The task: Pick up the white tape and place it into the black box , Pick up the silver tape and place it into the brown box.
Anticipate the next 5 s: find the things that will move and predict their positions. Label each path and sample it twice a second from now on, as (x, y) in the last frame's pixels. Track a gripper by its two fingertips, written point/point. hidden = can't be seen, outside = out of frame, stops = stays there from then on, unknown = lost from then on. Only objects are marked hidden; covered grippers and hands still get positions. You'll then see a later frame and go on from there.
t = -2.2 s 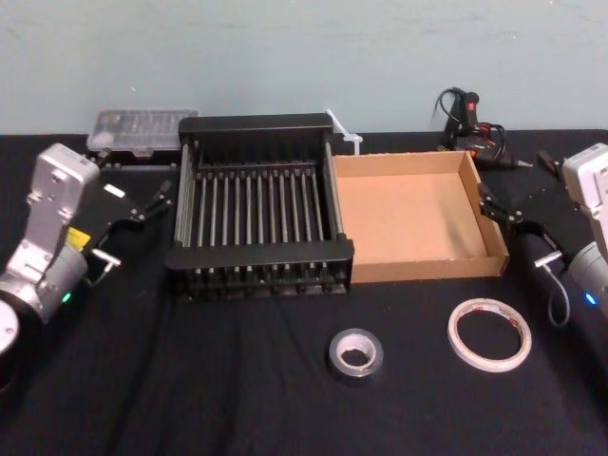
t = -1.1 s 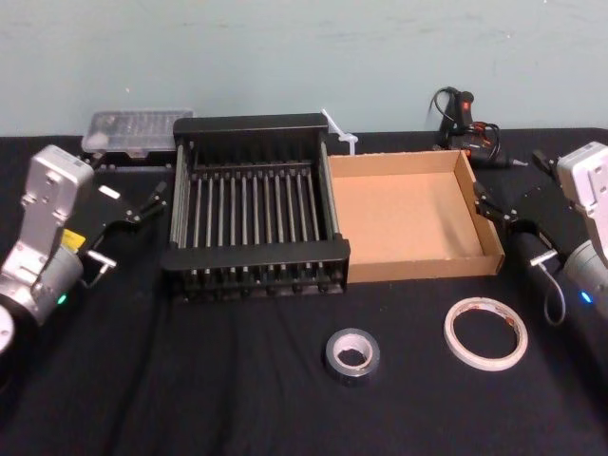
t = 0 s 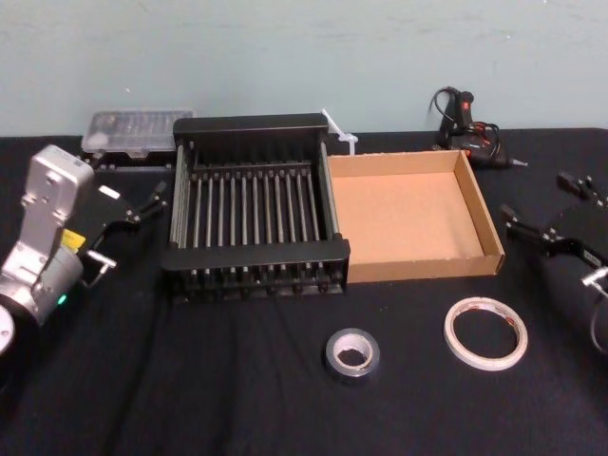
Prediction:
robot's right gripper: (509, 211)/(563, 183) (512, 275)/(562, 245) (504, 309)/(551, 280) (490, 317)/(535, 289) (485, 321)/(529, 294) (485, 322)/(529, 296) (485, 322)/(529, 297) (485, 322)/(530, 297) (490, 319)/(523, 300) (502, 313)/(514, 306) (508, 312)/(512, 309)

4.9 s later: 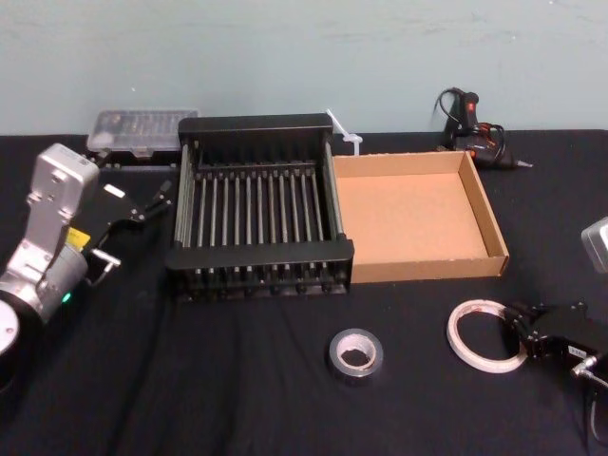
white tape roll: (488, 336) (487, 334) (484, 313) (475, 263) (442, 229) (398, 207) (356, 195) (322, 189) (303, 188) (303, 199) (282, 222)
robot's right gripper: (508, 312)/(512, 309) (508, 312)/(512, 309) (508, 290)/(512, 287) (500, 238)/(505, 235) (468, 202)/(472, 199) (421, 180)/(425, 177) (377, 165)/(381, 161) (337, 162)/(341, 158) (325, 159)/(329, 155) (322, 162)/(332, 152) (311, 171)/(340, 143)

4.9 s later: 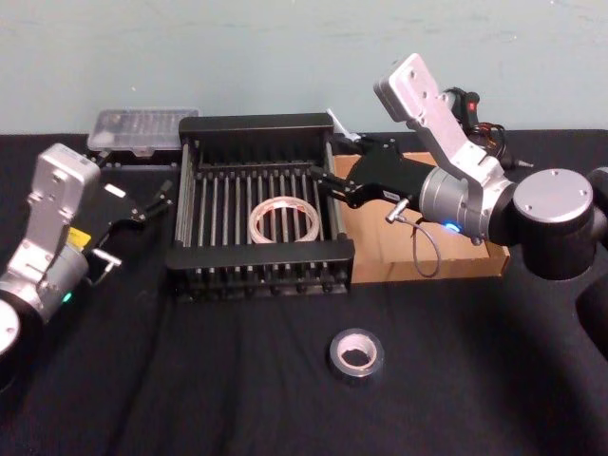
robot's right gripper: (313, 169)/(338, 145) (306, 177)/(346, 138) (336, 176)/(378, 137) (373, 233)/(414, 192) (376, 303)/(411, 260) (365, 335)/(398, 291) (356, 350)/(388, 307) (350, 347)/(383, 305) (348, 349)/(381, 308) (349, 349)/(381, 308) (352, 343)/(375, 313)

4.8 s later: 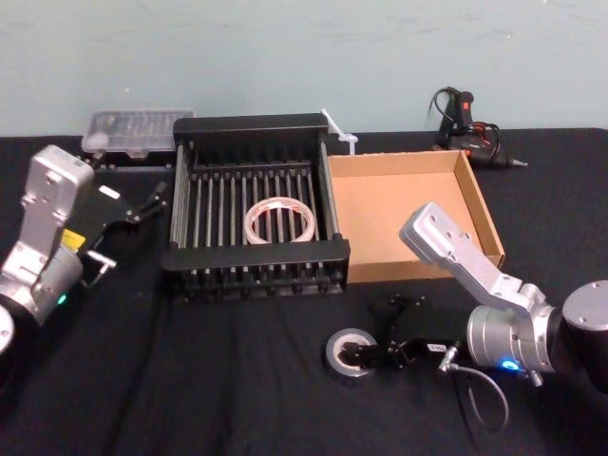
silver tape roll: (354, 356) (357, 350) (359, 348) (375, 317) (399, 262) (420, 215) (412, 220) (408, 225) (418, 227) (427, 230) (427, 230)
robot's right gripper: (350, 346)/(378, 310) (357, 337)/(371, 319) (363, 332)/(369, 324) (375, 306)/(381, 299) (410, 228)/(418, 222) (428, 202)/(436, 198) (427, 202)/(436, 198) (418, 206)/(440, 195) (407, 211)/(450, 190) (406, 212)/(452, 189) (428, 179)/(481, 157)

